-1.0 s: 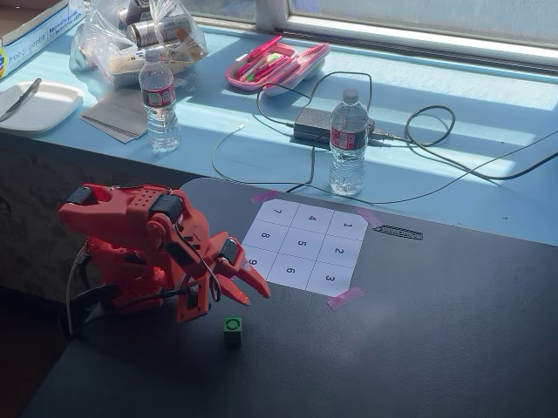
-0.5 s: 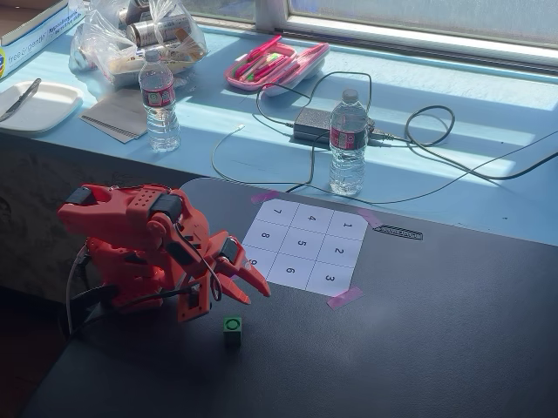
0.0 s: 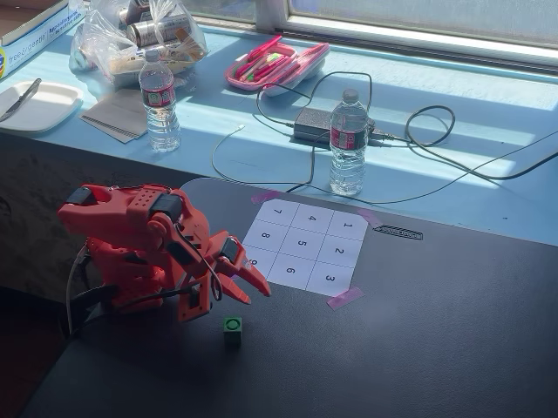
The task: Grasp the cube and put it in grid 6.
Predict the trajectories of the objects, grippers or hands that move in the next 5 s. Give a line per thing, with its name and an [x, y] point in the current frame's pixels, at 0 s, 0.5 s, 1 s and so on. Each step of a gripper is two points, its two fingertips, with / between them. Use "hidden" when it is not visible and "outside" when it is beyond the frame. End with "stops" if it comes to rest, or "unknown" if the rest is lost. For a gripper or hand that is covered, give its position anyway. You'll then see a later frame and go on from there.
green cube: [232, 330] [232, 330] [232, 330] [232, 330] [232, 330] [232, 330] [232, 330] [232, 330] [229, 329] [214, 324] [217, 323]
gripper: [247, 306]/[261, 303] [247, 306]/[262, 303] [245, 306]/[260, 304] [233, 304]/[255, 306] [228, 310]/[254, 321] [226, 315]/[252, 331] [218, 309]/[249, 328] [210, 319]/[244, 336] [206, 329]/[234, 344] [208, 331]/[209, 332] [210, 332]/[231, 342]

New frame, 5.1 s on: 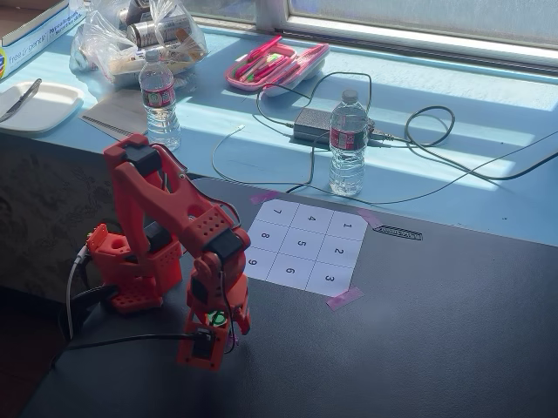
green cube: [217, 323] [217, 320] [245, 303] hidden hidden [293, 264] stops
gripper: [210, 330]/[238, 342] [210, 326]/[221, 330] [239, 309]/[250, 312] [274, 280]/[285, 281] [281, 264]/[291, 264] [281, 266]/[316, 266] [280, 257]/[319, 255] [243, 283]/[244, 283] [251, 305]/[251, 305] [253, 305]/[253, 305] [243, 304]/[244, 303]

